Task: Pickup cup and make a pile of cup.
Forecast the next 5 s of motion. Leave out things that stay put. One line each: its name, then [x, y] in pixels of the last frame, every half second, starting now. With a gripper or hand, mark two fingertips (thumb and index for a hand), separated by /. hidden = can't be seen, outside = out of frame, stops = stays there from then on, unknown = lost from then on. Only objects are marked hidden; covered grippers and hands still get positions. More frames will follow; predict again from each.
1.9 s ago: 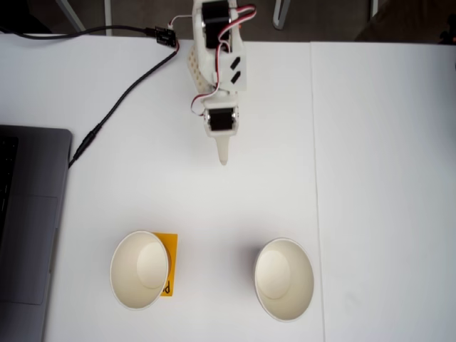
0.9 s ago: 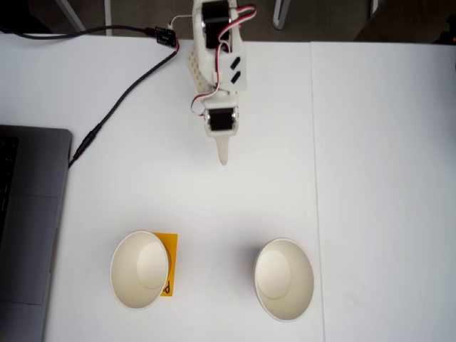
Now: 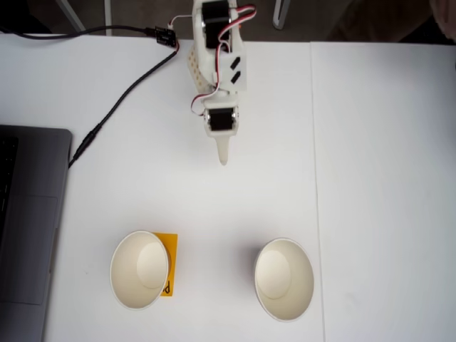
white robot gripper: [224, 165]/[223, 161] [224, 164]/[223, 161] [224, 164]/[223, 160] [223, 161]/[223, 157] [224, 168]/[224, 164] [212, 193]/[212, 188] [179, 221]/[182, 212] [147, 245]/[158, 222] [131, 266]/[152, 220] [136, 265]/[156, 217] [134, 276]/[155, 224]

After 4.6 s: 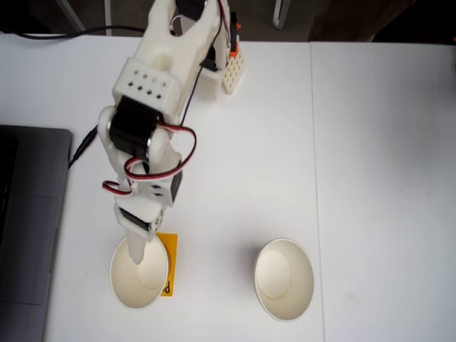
white robot gripper: [138, 264]/[157, 215] [133, 279]/[154, 227] [131, 271]/[153, 221] [138, 270]/[157, 219] [145, 271]/[162, 219] [147, 271]/[163, 220] [150, 265]/[163, 225] [154, 253]/[161, 232] [156, 247]/[159, 237] [150, 252]/[154, 242] [154, 252]/[158, 243]

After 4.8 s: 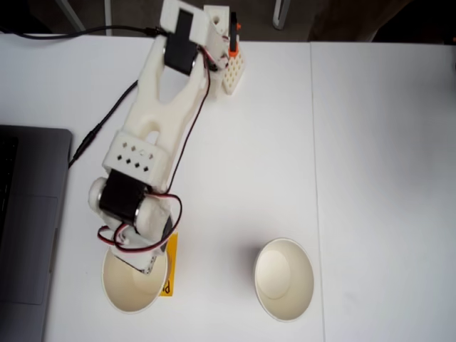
brown paper cup with yellow note: [137, 272] [159, 268] [182, 264] [253, 245] [321, 229] [320, 261] [310, 259] [305, 261] [303, 264] [301, 267] [299, 270]
white robot gripper: [146, 255]/[150, 245] [167, 248]/[170, 239] [188, 242]/[190, 232] [249, 225]/[248, 219] [306, 211]/[303, 207] [306, 240]/[303, 232] [298, 236]/[295, 228] [293, 237]/[290, 229] [291, 240]/[288, 233] [289, 243]/[286, 236] [287, 246]/[285, 238]

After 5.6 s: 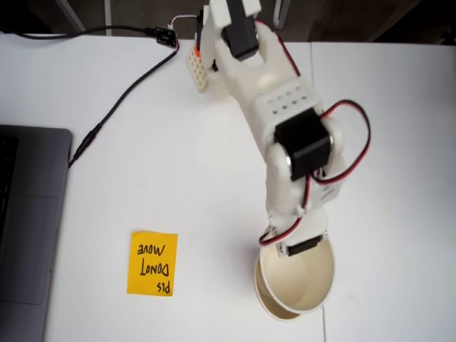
brown paper cup with yellow note: [296, 271] [292, 272] [289, 274] [285, 276] stops
white robot gripper: [285, 247]/[282, 239] [282, 260]/[276, 236] [279, 274]/[270, 233] [276, 288]/[264, 230] [242, 282]/[238, 225] [215, 267]/[218, 214] [214, 242]/[216, 197] [216, 200]/[216, 185] [217, 175]/[217, 169] [217, 157]/[217, 154] [217, 155]/[217, 152]

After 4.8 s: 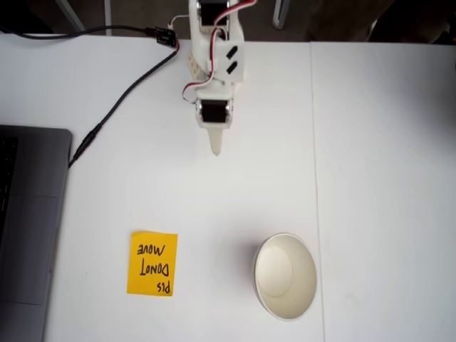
human hand: outside outside outside outside [399, 53]/[392, 74] [370, 36]/[357, 56] [371, 38]/[357, 59] stops

